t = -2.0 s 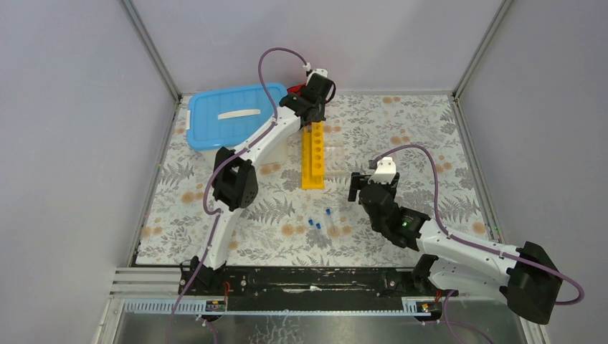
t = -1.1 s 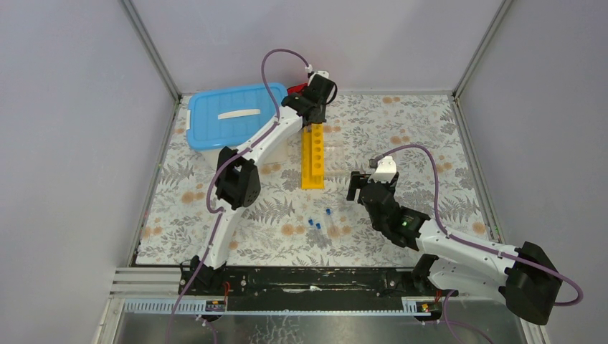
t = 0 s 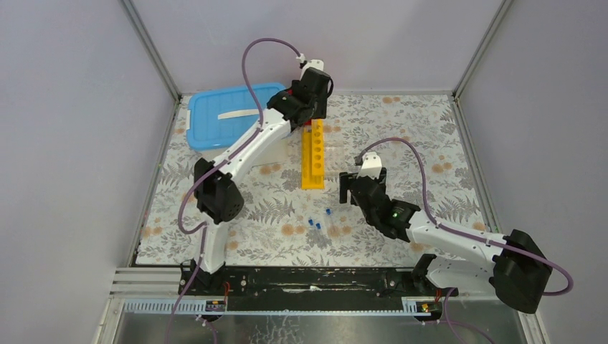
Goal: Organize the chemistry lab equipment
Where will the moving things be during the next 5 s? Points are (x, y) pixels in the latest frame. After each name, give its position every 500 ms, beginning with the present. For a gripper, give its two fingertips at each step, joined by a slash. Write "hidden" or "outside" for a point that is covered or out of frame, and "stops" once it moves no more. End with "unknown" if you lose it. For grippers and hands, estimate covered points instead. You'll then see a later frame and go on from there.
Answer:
clear glass test tube: (323, 225) (323, 225) (323, 225) (323, 225) (323, 225) (323, 225) (324, 224) (325, 221) (326, 214) (322, 212) (320, 212)
robot's left gripper: (299, 107)/(314, 107) (277, 131)/(293, 130) (268, 156)/(284, 154) (271, 160)/(286, 158) (271, 162)/(287, 160) (271, 163)/(287, 161) (271, 164)/(287, 162) (279, 153)/(295, 152) (295, 164)/(311, 164) (301, 185)/(315, 185) (306, 193)/(319, 193)
robot's right gripper: (344, 184)/(368, 181) (329, 206)/(348, 198) (328, 227)/(339, 222) (331, 236)/(339, 233) (329, 240)/(336, 237) (329, 240)/(332, 239) (330, 240)/(330, 240) (330, 238)/(330, 238) (327, 228)/(327, 228) (326, 223)/(326, 223) (324, 220)/(324, 220)

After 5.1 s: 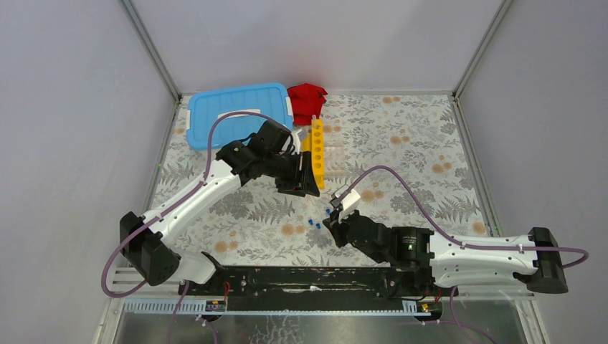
clear glass test tube: (320, 212) (319, 213) (319, 214) (319, 214) (319, 214) (318, 215) (318, 215) (319, 210) (323, 185) (327, 155) hidden
robot's left gripper: (307, 194)/(319, 194) (310, 199)/(320, 198) (314, 202)/(319, 201) (314, 203)/(319, 203) (314, 204)/(319, 204) (314, 205)/(319, 206) (314, 206)/(318, 206) (315, 205)/(316, 205) (319, 175)/(319, 175) (317, 133)/(317, 133) (314, 118)/(314, 118)
robot's right gripper: (324, 220)/(324, 220) (322, 222)/(322, 222) (322, 222)/(322, 222) (323, 222)/(323, 222) (323, 223)/(323, 223) (322, 224)/(322, 224) (321, 226)/(321, 226) (321, 226)/(322, 226) (321, 223)/(339, 209) (343, 206)/(366, 199) (349, 206)/(372, 200)

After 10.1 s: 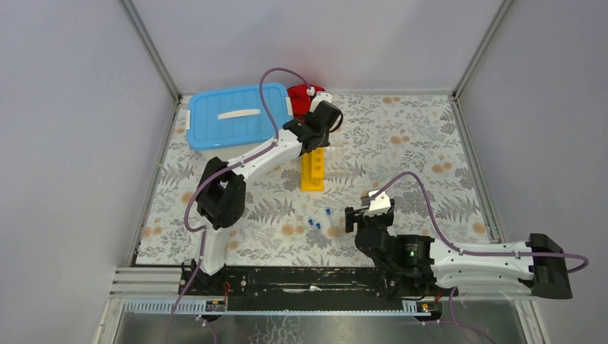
robot's left gripper: (312, 136)/(318, 136) (305, 127)/(316, 128) (269, 151)/(281, 149) (257, 175)/(268, 171) (257, 178)/(267, 174) (257, 178)/(267, 174) (257, 179)/(268, 175) (258, 179)/(268, 175) (258, 180)/(268, 176) (257, 181)/(268, 176) (262, 185)/(275, 181)
robot's right gripper: (348, 207)/(373, 201) (336, 212)/(360, 202) (310, 232)/(325, 218) (301, 243)/(313, 230) (301, 245)/(310, 235) (300, 243)/(309, 234) (300, 239)/(309, 230) (302, 238)/(310, 230) (304, 238)/(308, 234) (305, 234)/(305, 234) (312, 235)/(312, 235)

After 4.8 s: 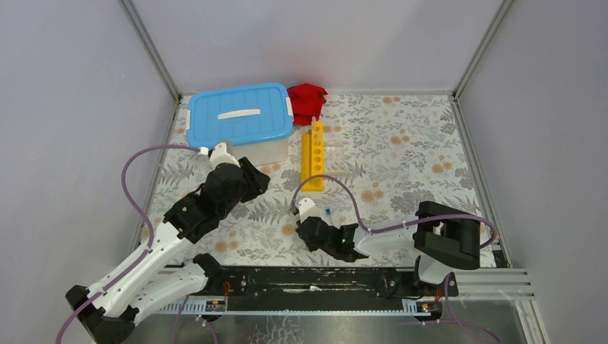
clear glass test tube: (301, 221) (306, 218) (305, 214) (305, 214) (305, 215) (305, 215) (305, 215) (305, 216) (305, 212) (309, 178) (320, 164)
robot's left gripper: (258, 182)/(269, 177) (273, 187)/(286, 184) (291, 200)/(301, 197) (297, 204)/(305, 202) (298, 207)/(305, 205) (297, 207)/(303, 205) (299, 208)/(303, 207) (300, 211)/(302, 210) (300, 207)/(301, 207) (300, 168)/(301, 168) (319, 145)/(320, 145)
robot's right gripper: (305, 234)/(305, 234) (310, 230)/(310, 230) (313, 225)/(313, 225) (314, 225)/(314, 225) (314, 226)/(314, 226) (313, 228)/(313, 228) (312, 228)/(312, 228) (312, 229)/(312, 229) (307, 233)/(315, 224) (315, 219)/(330, 207) (347, 200)/(362, 195)

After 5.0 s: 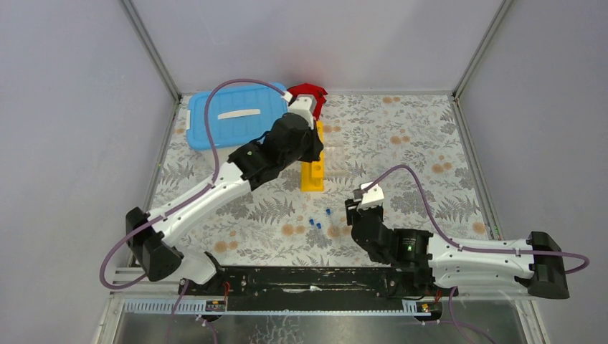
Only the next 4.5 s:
robot's left gripper: (320, 144)/(320, 145) (315, 144)/(315, 144) (314, 144)/(314, 144) (316, 145)/(316, 145) (317, 146)/(317, 146) (313, 148)/(314, 148) (313, 152)/(315, 152) (309, 151)/(319, 153) (303, 143)/(318, 145) (281, 157)/(300, 157)
robot's right gripper: (349, 199)/(363, 195) (363, 194)/(374, 192) (362, 196)/(372, 194) (362, 194)/(372, 193) (362, 194)/(371, 193) (361, 194)/(370, 193) (360, 194)/(369, 193) (359, 193)/(368, 192) (357, 193)/(371, 191) (352, 174)/(367, 175)

